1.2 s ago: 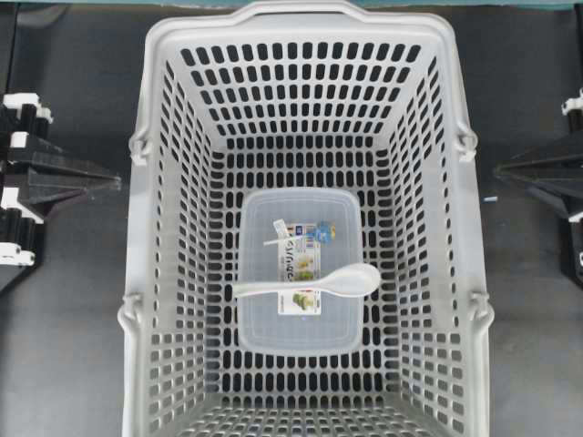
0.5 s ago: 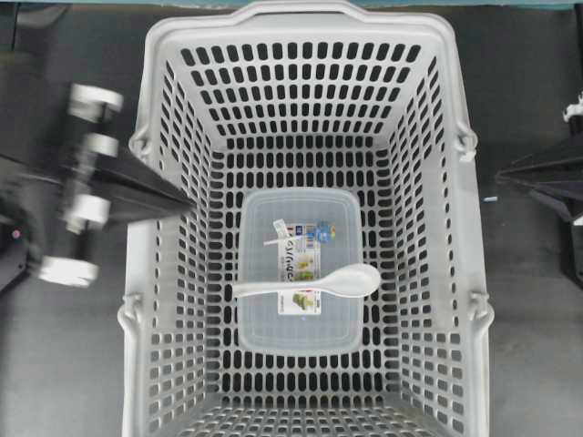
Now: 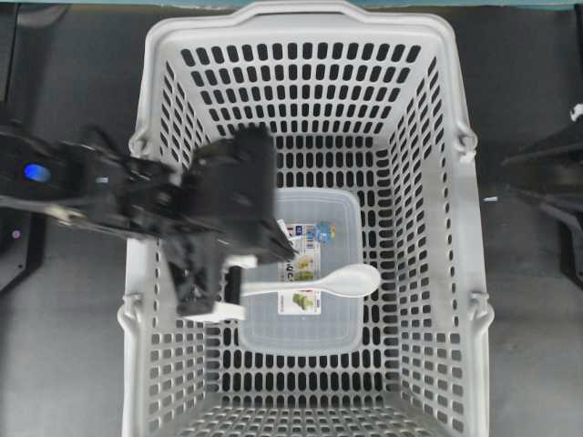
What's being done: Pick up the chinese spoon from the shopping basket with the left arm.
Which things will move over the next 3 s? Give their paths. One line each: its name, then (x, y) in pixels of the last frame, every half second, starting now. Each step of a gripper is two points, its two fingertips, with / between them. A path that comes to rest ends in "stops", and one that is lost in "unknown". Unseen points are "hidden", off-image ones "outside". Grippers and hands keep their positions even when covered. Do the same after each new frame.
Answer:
white chinese spoon: (310, 282) (310, 282) (310, 282) (310, 282) (320, 269) (302, 248) (301, 251)
robot's left gripper: (288, 249)/(288, 257) (317, 242)/(316, 311) (308, 256)/(306, 318) (304, 273)/(304, 295) (319, 264)/(319, 280) (298, 240)/(298, 258) (297, 244)/(297, 261)
robot's right gripper: (516, 195)/(513, 149) (519, 210)/(513, 133) stops

